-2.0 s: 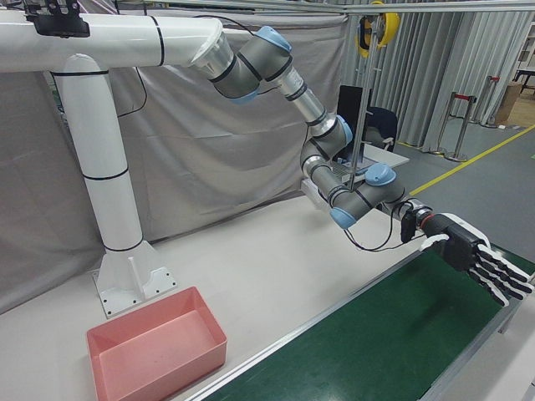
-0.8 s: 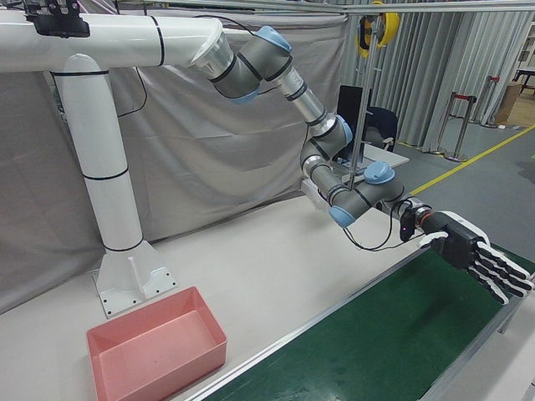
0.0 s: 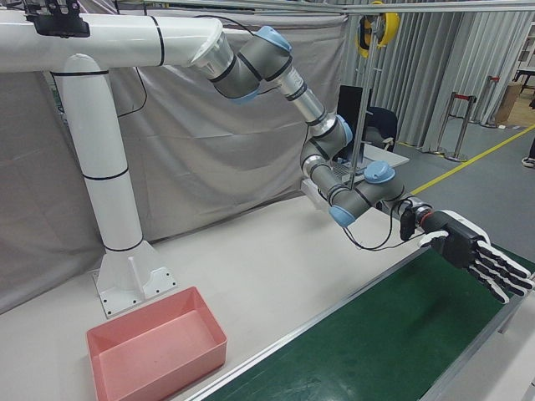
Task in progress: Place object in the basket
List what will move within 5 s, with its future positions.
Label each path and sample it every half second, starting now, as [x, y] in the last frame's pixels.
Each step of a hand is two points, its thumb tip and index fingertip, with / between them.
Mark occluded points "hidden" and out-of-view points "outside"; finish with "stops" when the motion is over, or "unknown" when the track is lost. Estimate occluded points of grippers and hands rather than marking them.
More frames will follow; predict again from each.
five-fingered robot hand: [419, 246]/[530, 275] [419, 246]/[529, 275] [419, 245]/[529, 275] [419, 244]/[529, 274] [419, 243]/[529, 273] [412, 239]/[527, 275] [405, 236]/[525, 279] [403, 240]/[521, 284] [402, 242]/[519, 288] [400, 245]/[517, 292] [400, 241]/[518, 286]

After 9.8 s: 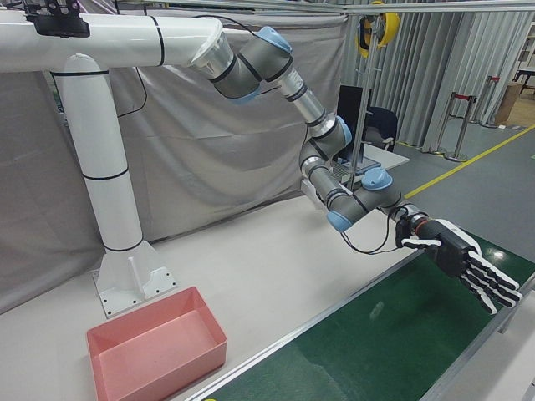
plastic drink bottle with yellow cap: [210, 399] [224, 399] [238, 398] [251, 396] [263, 393] [275, 390] [287, 386] [297, 381] [306, 377] [314, 373] [322, 367]
five-fingered robot hand: [402, 241]/[518, 287] [399, 241]/[516, 286] [397, 241]/[515, 286] [387, 246]/[506, 293] [359, 264]/[476, 324] [331, 283]/[447, 354] [316, 295]/[433, 367] [309, 304]/[425, 373] [306, 307]/[422, 375] [303, 310]/[419, 378] [288, 315]/[393, 392]

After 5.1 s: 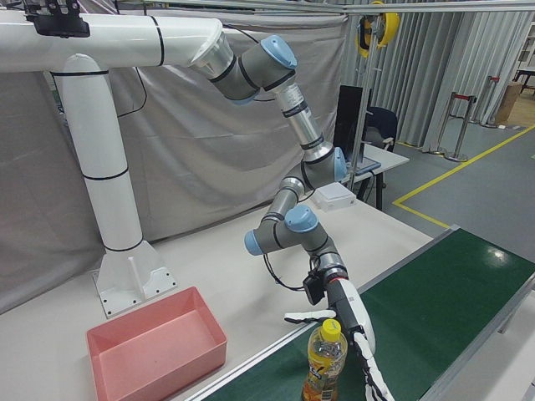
plastic drink bottle with yellow cap: [324, 366] [318, 359] [312, 353] [283, 333] [254, 314] [207, 304] [165, 316] [144, 340] [124, 365] stops
five-fingered robot hand: [284, 317]/[386, 396] [282, 317]/[339, 375] [279, 318]/[293, 353] [250, 299]/[260, 334] [220, 279]/[228, 314] [176, 269]/[174, 304] [137, 266]/[128, 313] [121, 261]/[111, 330] [104, 256]/[94, 347] [106, 254]/[95, 344] [107, 252]/[96, 343]

